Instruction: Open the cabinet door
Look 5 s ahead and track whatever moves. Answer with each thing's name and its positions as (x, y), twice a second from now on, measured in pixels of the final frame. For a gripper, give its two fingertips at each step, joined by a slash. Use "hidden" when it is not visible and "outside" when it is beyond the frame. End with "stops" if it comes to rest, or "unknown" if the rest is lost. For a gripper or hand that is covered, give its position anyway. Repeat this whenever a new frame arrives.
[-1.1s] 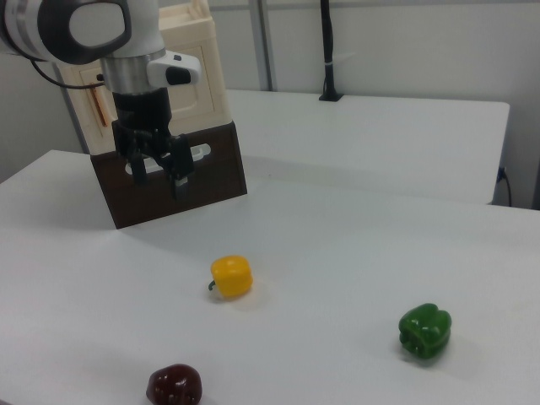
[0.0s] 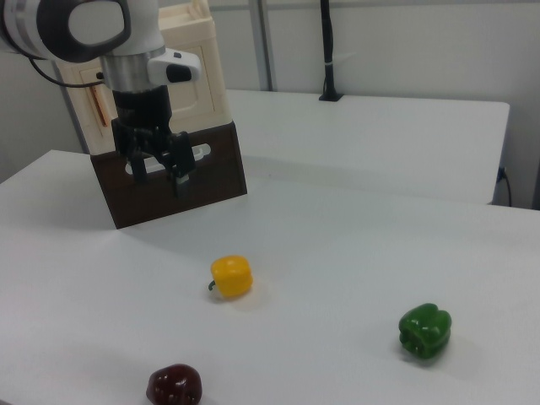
gripper: (180, 195)/(143, 182) (176, 189)/(135, 177) (167, 160)/(122, 151) (149, 129)/(105, 129) (129, 107)/(88, 110) (111, 112)/(93, 114) (110, 112)/(94, 113) (104, 107)/(89, 109) (104, 110)/(98, 110) (103, 110)/(98, 111) (111, 121)/(104, 122)

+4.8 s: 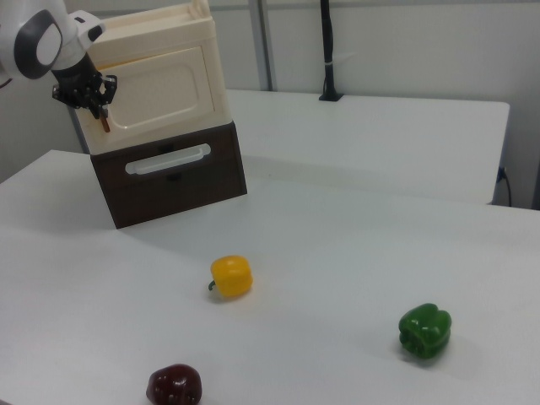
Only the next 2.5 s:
cream cabinet door with orange handle: (152, 94) (171, 99) (203, 98) (228, 96) (235, 94) (240, 92)
gripper: (105, 115)/(100, 116) (150, 144)/(135, 145) (194, 161)/(153, 159) (198, 172)/(160, 164) (192, 179)/(153, 170) (179, 186)/(138, 177)

